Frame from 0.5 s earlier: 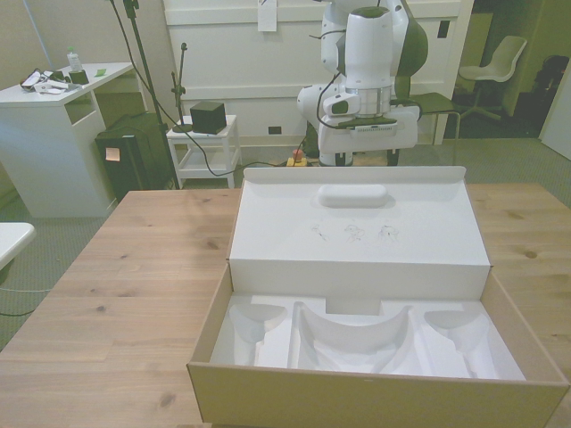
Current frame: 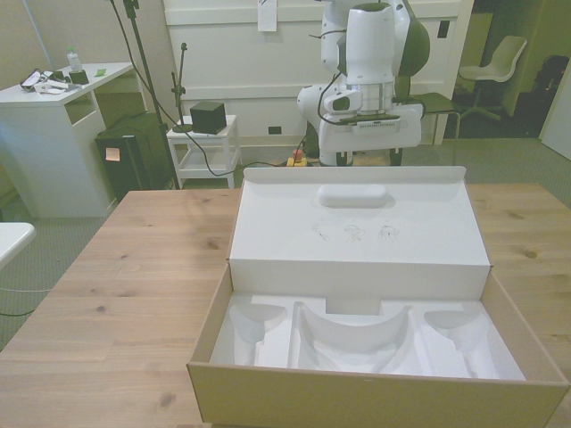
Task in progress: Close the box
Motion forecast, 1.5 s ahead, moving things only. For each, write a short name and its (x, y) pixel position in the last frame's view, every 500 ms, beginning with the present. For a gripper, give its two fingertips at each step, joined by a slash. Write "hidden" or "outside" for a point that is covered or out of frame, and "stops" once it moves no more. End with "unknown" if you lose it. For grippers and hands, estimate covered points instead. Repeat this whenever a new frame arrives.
cardboard box with hinged lid: (368, 307) (368, 300) (370, 292) (373, 303)
robot gripper: (344, 198)/(387, 195) (340, 186)/(390, 185) (313, 165)/(373, 166) (313, 175)/(381, 177)

